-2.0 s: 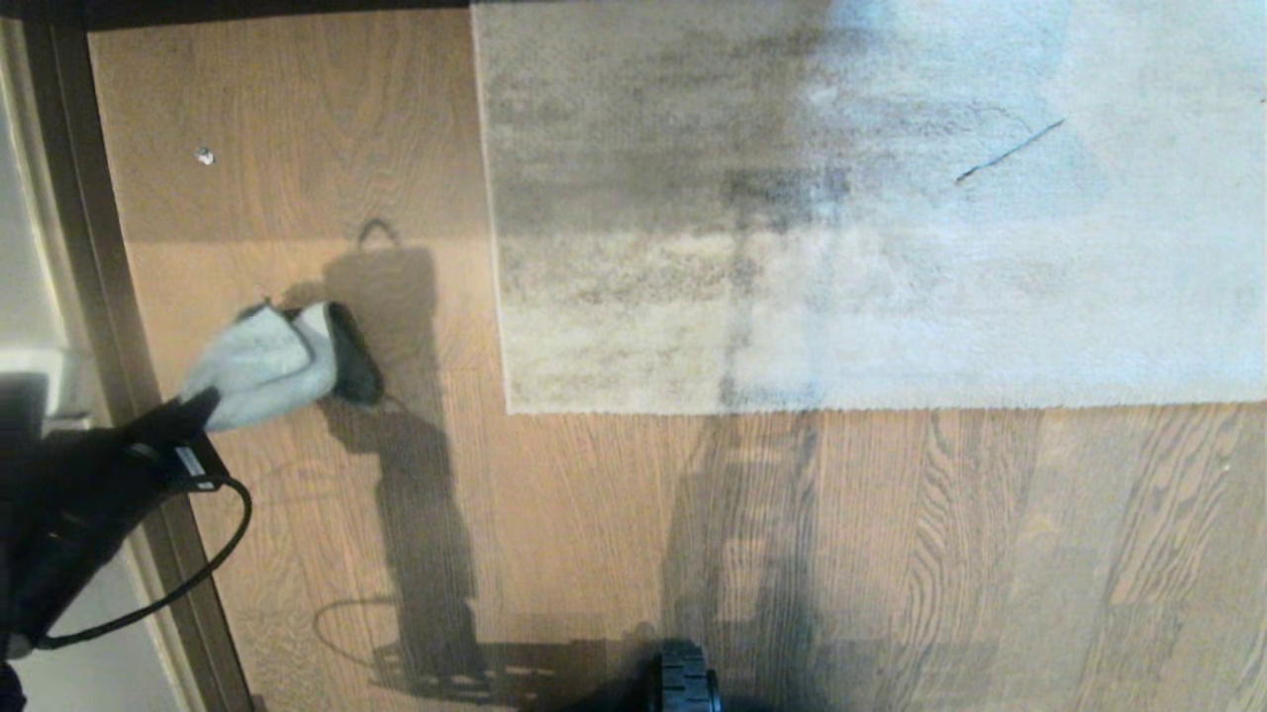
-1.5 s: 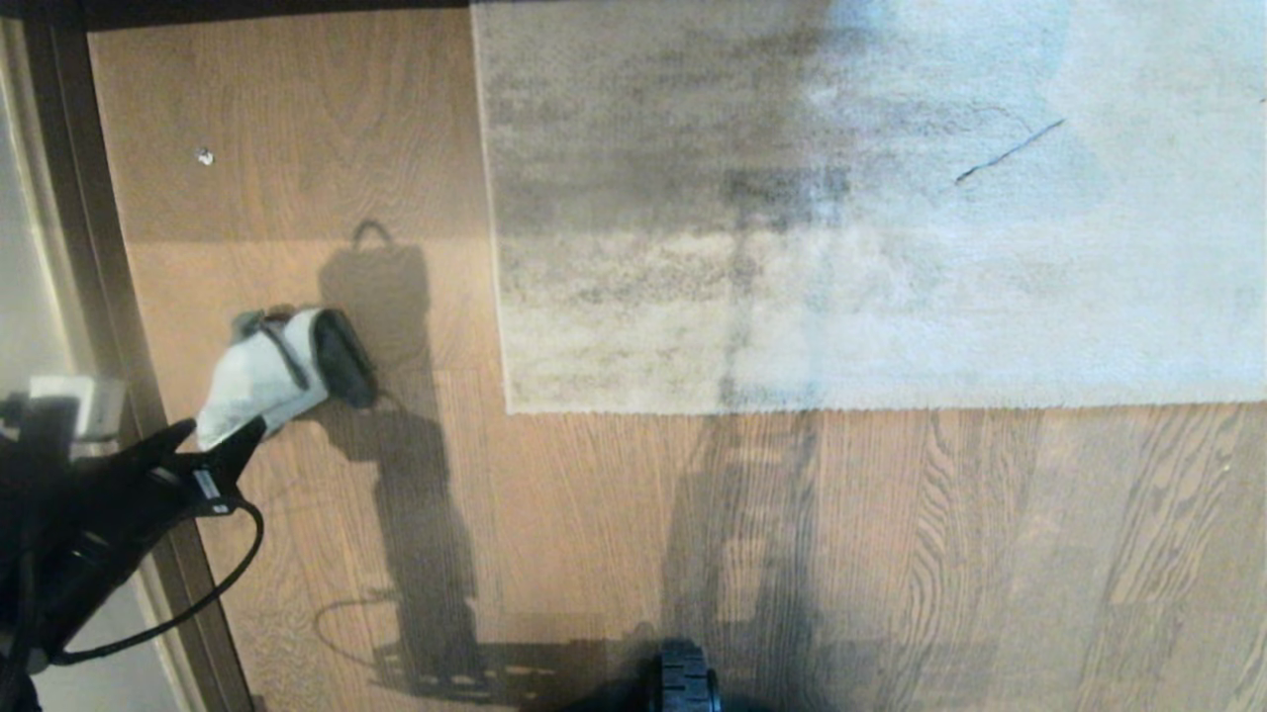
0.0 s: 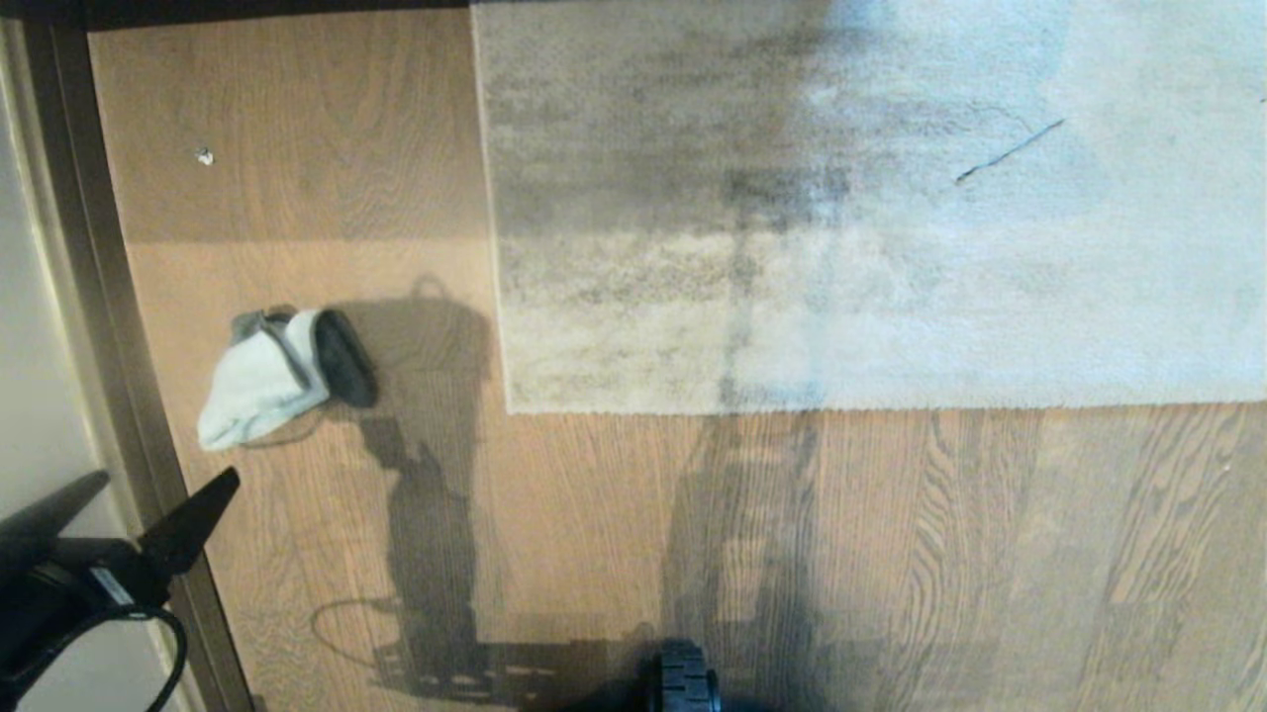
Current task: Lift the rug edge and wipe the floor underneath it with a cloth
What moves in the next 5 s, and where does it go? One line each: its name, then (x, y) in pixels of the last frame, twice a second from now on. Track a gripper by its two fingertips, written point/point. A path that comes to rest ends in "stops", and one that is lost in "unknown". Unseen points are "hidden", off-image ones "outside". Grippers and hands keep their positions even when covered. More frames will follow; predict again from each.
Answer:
robot's left gripper: (95, 486)/(234, 475) (58, 593)/(212, 588) (37, 688)/(168, 689) outside outside outside outside outside stops

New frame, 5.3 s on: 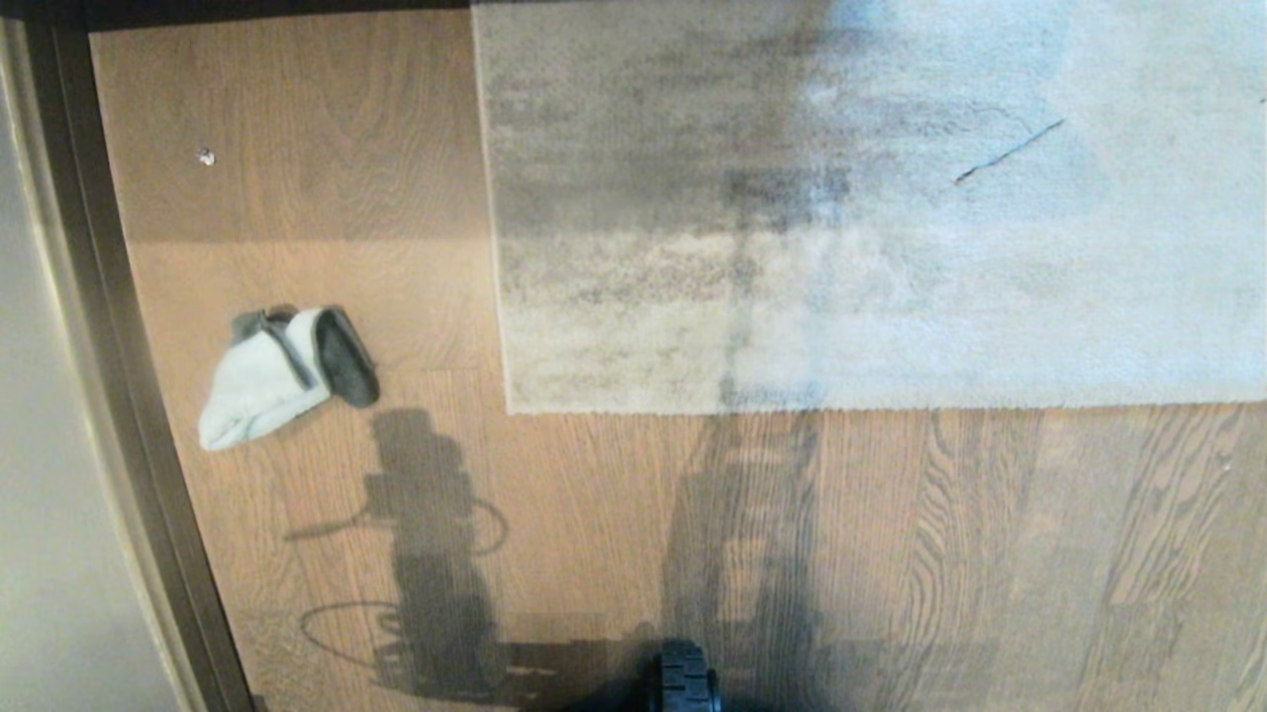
light and dark grey cloth: (283, 372) (283, 372) (286, 373) (302, 382) (334, 402) (360, 420) (380, 442) (396, 465) (409, 488) (421, 511) (428, 537)

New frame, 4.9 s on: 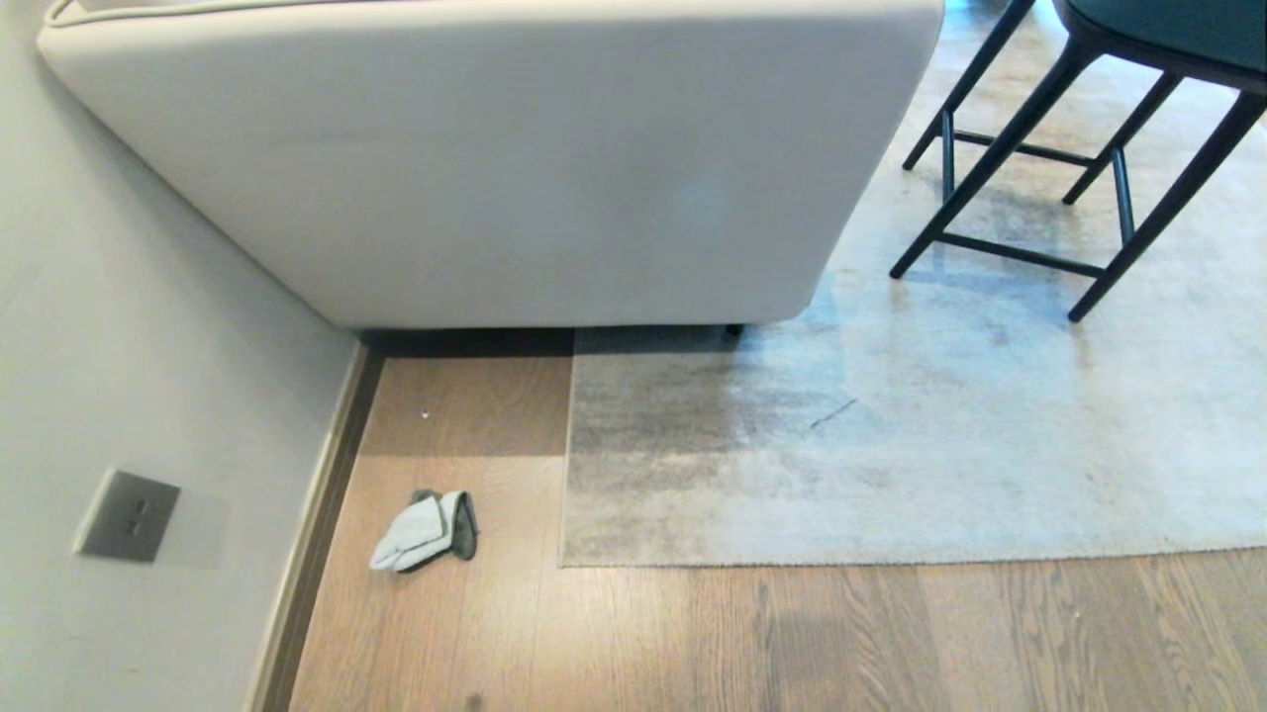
light and dark grey cloth: (426, 530) (434, 556) (437, 583) (440, 604) (442, 625) (443, 640) stops

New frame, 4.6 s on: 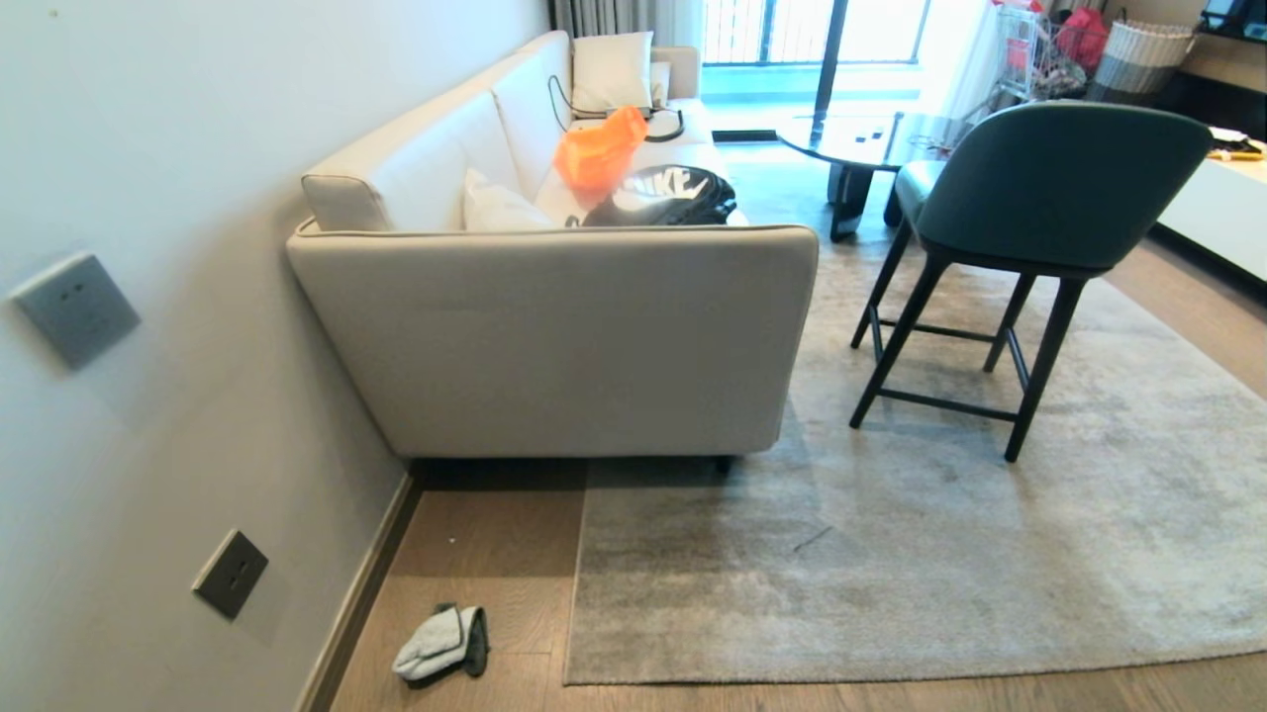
light and dark grey cloth: (443, 643) (443, 643) (443, 643) (444, 643) (446, 647) (449, 651) (458, 663) (466, 677) (475, 691) (484, 700) (489, 704)

